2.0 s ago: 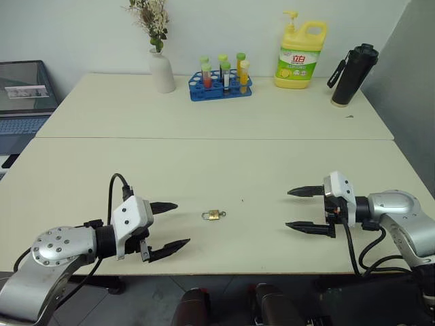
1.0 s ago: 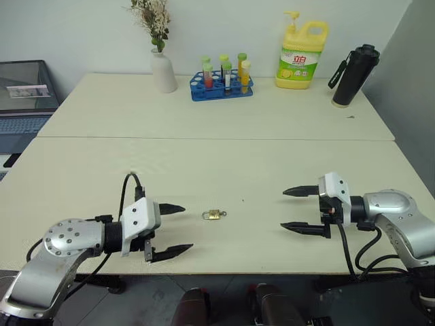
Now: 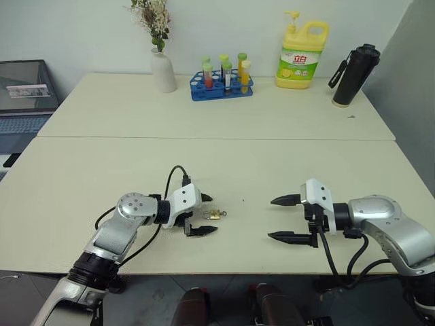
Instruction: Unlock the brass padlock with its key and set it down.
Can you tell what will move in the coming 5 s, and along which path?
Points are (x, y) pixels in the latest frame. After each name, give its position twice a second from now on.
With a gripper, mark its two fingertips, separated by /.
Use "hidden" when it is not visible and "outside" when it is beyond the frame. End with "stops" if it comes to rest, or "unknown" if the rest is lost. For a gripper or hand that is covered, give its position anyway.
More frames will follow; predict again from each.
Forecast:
brass padlock: (212, 215) (213, 216) (224, 207) (242, 192) (241, 190) (239, 188) (241, 190) (241, 190) (241, 193) (240, 190) (239, 187)
small silver key: (223, 214) (224, 215) (236, 207) (256, 193) (254, 190) (252, 188) (253, 190) (252, 190) (252, 194) (252, 190) (251, 187)
left gripper: (213, 199)/(218, 228) (217, 210)/(220, 223) (230, 202)/(231, 212) (250, 186)/(248, 198) (249, 183)/(245, 194) (246, 180)/(244, 192) (248, 183)/(245, 194) (247, 183)/(244, 194) (247, 186)/(243, 197) (246, 183)/(243, 194) (246, 180)/(243, 192)
right gripper: (270, 202)/(267, 234) (271, 202)/(268, 234) (276, 197)/(270, 227) (283, 189)/(276, 217) (263, 179)/(256, 203) (257, 181)/(252, 201) (250, 189)/(251, 192) (249, 190)/(251, 192) (250, 193)/(251, 195) (249, 186)/(246, 195) (247, 179)/(241, 197)

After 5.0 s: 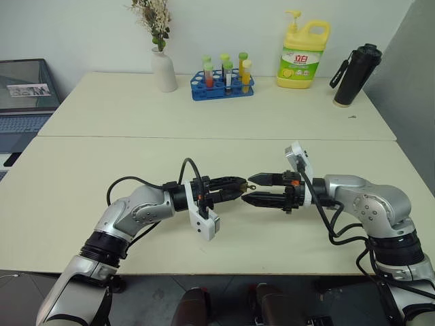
brass padlock: (239, 187) (239, 188) (239, 185) (240, 182) (239, 180) (237, 181) (237, 180) (239, 180) (240, 180) (243, 186) (249, 199)
left gripper: (246, 180)/(243, 192) (247, 181)/(245, 194) (240, 172)/(238, 181) (230, 159)/(231, 165) (222, 153)/(224, 156) (233, 178)/(233, 181) (236, 185)/(237, 187) (238, 176)/(239, 179) (237, 170)/(237, 172) (224, 176)/(224, 188) (218, 194)/(216, 232)
right gripper: (247, 179)/(241, 197) (245, 183)/(242, 190) (245, 181)/(242, 187) (246, 178)/(243, 184) (245, 176)/(243, 182) (243, 176)/(240, 183) (243, 176)/(240, 183) (244, 176)/(241, 183) (245, 178)/(242, 185) (249, 184)/(246, 190) (256, 198)/(252, 203)

